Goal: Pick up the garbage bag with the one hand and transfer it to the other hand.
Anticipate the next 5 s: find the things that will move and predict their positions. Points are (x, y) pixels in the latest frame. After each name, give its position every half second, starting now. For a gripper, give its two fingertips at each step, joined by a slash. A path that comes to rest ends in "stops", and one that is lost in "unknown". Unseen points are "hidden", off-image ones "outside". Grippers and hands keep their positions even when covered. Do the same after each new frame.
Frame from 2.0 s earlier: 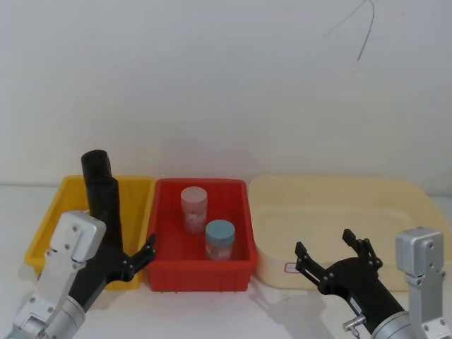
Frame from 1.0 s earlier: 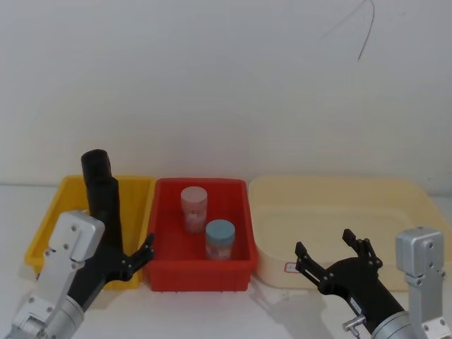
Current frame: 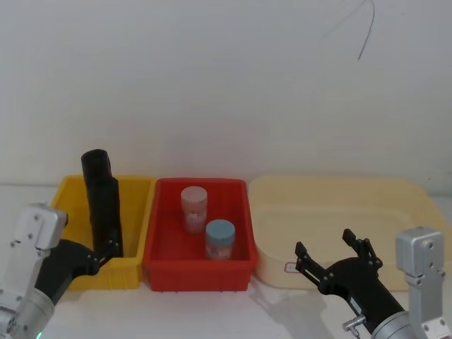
black garbage bag roll: (106, 219) (106, 219) (106, 219) (106, 217) (108, 198) (124, 169) (164, 157) (212, 164) (251, 183) (268, 192) (272, 194)
robot's left gripper: (68, 215)/(115, 232) (71, 210)/(116, 224) (82, 197)/(125, 210) (95, 186)/(126, 196) (98, 167)/(120, 174) (115, 130)/(135, 138) (162, 119)/(179, 128) (212, 128)/(228, 138) (258, 146)/(272, 156) (271, 154)/(285, 163) (274, 156)/(288, 166)

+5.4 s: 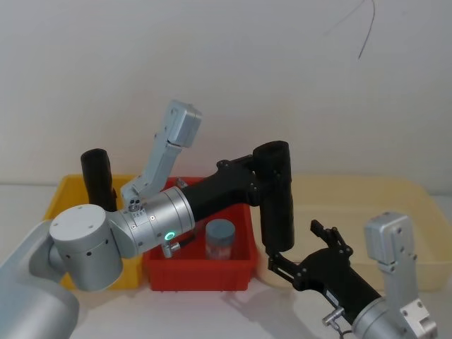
black garbage bag roll: (275, 196) (275, 196) (275, 196) (276, 195) (276, 192) (282, 189) (310, 188) (352, 198) (386, 220) (392, 229) (387, 229)
robot's left gripper: (275, 157)/(289, 166) (275, 157)/(289, 166) (275, 157)/(289, 166) (275, 157)/(289, 166) (275, 157)/(290, 167) (268, 152)/(298, 172) (266, 151)/(299, 174) (266, 151)/(299, 174) (266, 151)/(299, 174) (252, 146)/(286, 168) (199, 135)/(235, 151)
robot's right gripper: (267, 248)/(310, 227) (256, 247)/(296, 226) (255, 239)/(295, 219) (261, 224)/(286, 213) (261, 218)/(283, 208) (262, 215)/(284, 206) (290, 212)/(311, 206) (343, 210)/(364, 207) (385, 200)/(422, 198) (391, 169)/(438, 163) (348, 160)/(394, 148)

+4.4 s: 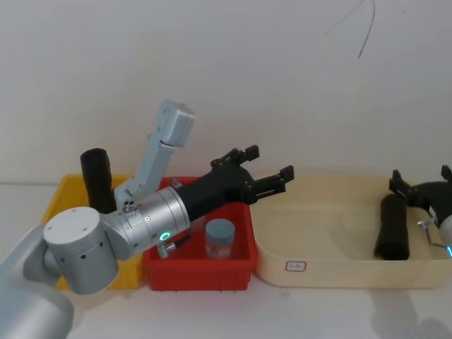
robot's left gripper: (259, 148)/(292, 170) (212, 138)/(248, 155) (167, 122)/(206, 135) (161, 115)/(202, 127) (161, 112)/(201, 124) stops
robot's right gripper: (393, 176)/(440, 171) (360, 158)/(406, 147) (296, 179)/(338, 162) (236, 213)/(274, 190) (195, 245)/(231, 218) (185, 249)/(219, 224) (190, 242)/(223, 220) (197, 238)/(230, 217) (199, 238)/(231, 217) (197, 242)/(229, 221) (201, 244)/(227, 225)

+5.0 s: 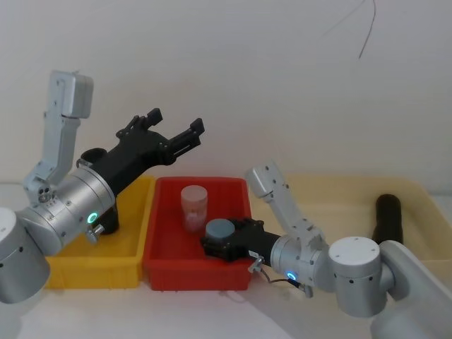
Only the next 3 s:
small jar with blue lid: (220, 241) (218, 228) (239, 193) (291, 179) (326, 210) (344, 234) (345, 234)
robot's right gripper: (201, 244)/(227, 225) (203, 228)/(225, 214) (221, 186)/(244, 174) (278, 168)/(303, 158) (308, 192)/(338, 181) (305, 195)/(343, 181) unknown

